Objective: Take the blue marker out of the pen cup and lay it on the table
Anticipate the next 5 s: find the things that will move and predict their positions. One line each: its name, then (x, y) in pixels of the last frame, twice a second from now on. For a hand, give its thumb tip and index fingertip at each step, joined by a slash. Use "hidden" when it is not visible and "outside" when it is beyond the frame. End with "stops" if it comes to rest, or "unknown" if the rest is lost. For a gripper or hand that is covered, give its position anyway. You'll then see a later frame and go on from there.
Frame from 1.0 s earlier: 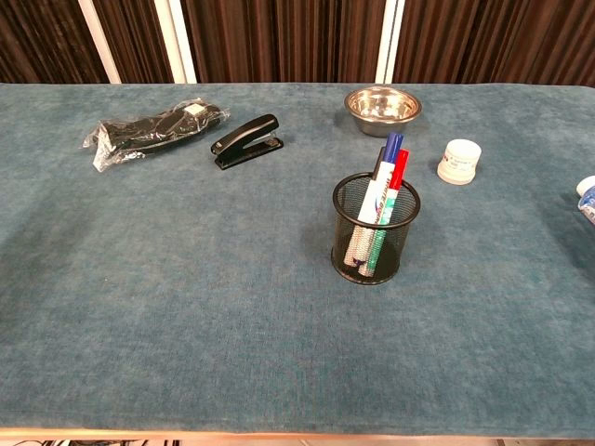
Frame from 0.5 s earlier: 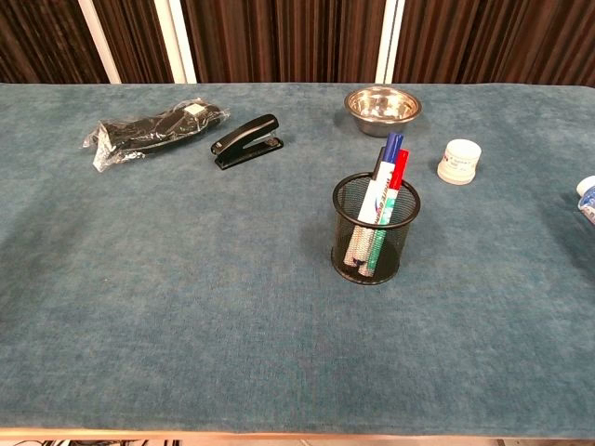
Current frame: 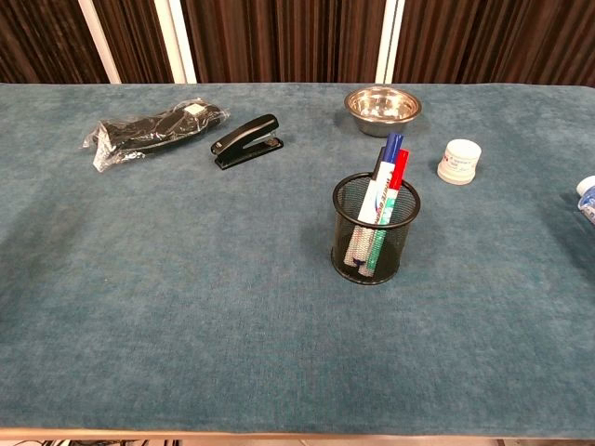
robot hand with orange thumb: outside outside outside (504, 155)/(458, 81) (425, 161)/(385, 111) (405, 169)/(375, 138) (401, 168)/(379, 142) (394, 169)/(377, 148) (392, 170)/(379, 154) (394, 172)/(384, 157) (397, 172)/(391, 157)

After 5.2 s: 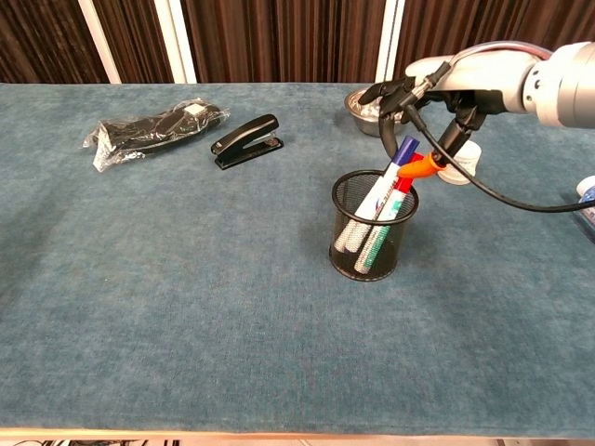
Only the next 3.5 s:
blue-capped white marker: (382, 194) (387, 160) (423, 84) (434, 108) (437, 158) (477, 226) (472, 234) (471, 234)
robot hand with orange thumb: (399, 172)/(394, 157) (403, 138)/(399, 123) (442, 61)/(442, 46) (450, 86)/(451, 72) (449, 136)/(450, 123) (465, 165)/(436, 112) (542, 114)/(513, 36) outside

